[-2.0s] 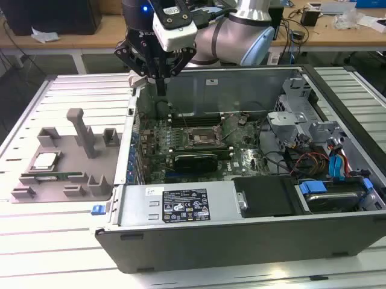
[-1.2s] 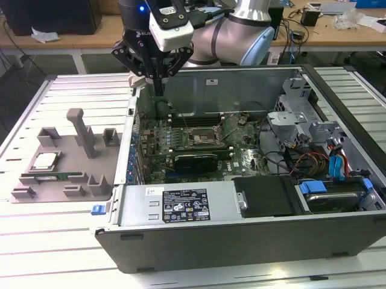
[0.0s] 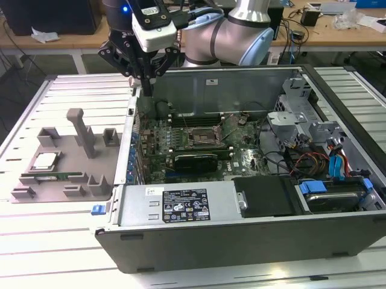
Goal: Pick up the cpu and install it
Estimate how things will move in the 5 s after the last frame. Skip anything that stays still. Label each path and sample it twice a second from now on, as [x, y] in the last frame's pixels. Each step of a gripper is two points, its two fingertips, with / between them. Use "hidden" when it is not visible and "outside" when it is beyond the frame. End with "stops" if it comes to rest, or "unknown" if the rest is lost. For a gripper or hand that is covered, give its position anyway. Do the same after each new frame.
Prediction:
gripper: [150, 94]/[150, 94] [147, 94]/[146, 94] [143, 94]/[143, 94] [139, 94]/[139, 94] [136, 94]/[135, 94] [131, 94]/[131, 94] [128, 94]/[128, 94] [124, 95]/[123, 95] [120, 95]/[120, 95] [116, 95]/[116, 95] [111, 95]/[111, 95]

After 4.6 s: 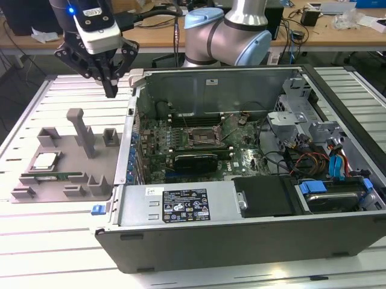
gripper: [115, 95]/[114, 95] [111, 95]/[110, 95] [106, 95]/[106, 95] [102, 95]/[102, 95] [100, 95]/[100, 95] [97, 95]/[97, 95] [90, 95]/[90, 95] [83, 96]/[83, 96] [75, 98]/[75, 98] [67, 99]/[67, 99] [59, 101]/[59, 101]

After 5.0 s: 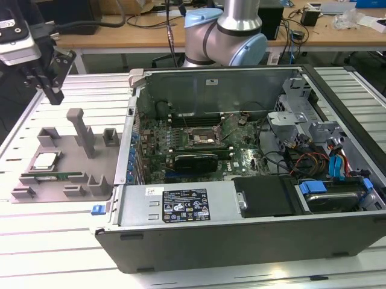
gripper: [59, 101]/[59, 101] [50, 103]/[50, 103] [44, 106]/[43, 106] [40, 107]/[39, 107] [37, 109]/[37, 109] [37, 112]/[37, 112] [38, 116]/[38, 116] stops

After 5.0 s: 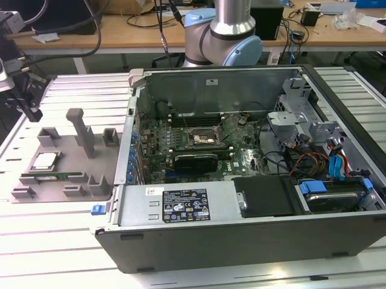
gripper: [37, 118]/[36, 118] [36, 118]/[36, 118] [36, 119]/[35, 119] [35, 119]/[34, 119] [34, 120]/[34, 120] [34, 120]/[34, 120] [34, 123]/[34, 123] [35, 127]/[34, 127] [35, 130]/[35, 130] [35, 133]/[35, 133] [36, 136]/[36, 136]

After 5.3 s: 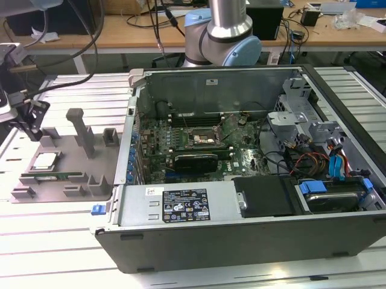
gripper: [37, 137]/[37, 137] [39, 142]/[39, 142] [41, 145]/[40, 145] [42, 147]/[42, 147] [43, 150]/[43, 150] [43, 153]/[43, 153] [44, 155]/[44, 155] [44, 155]/[44, 155] [51, 155]/[37, 155] [54, 155]/[33, 155] [54, 156]/[33, 156]

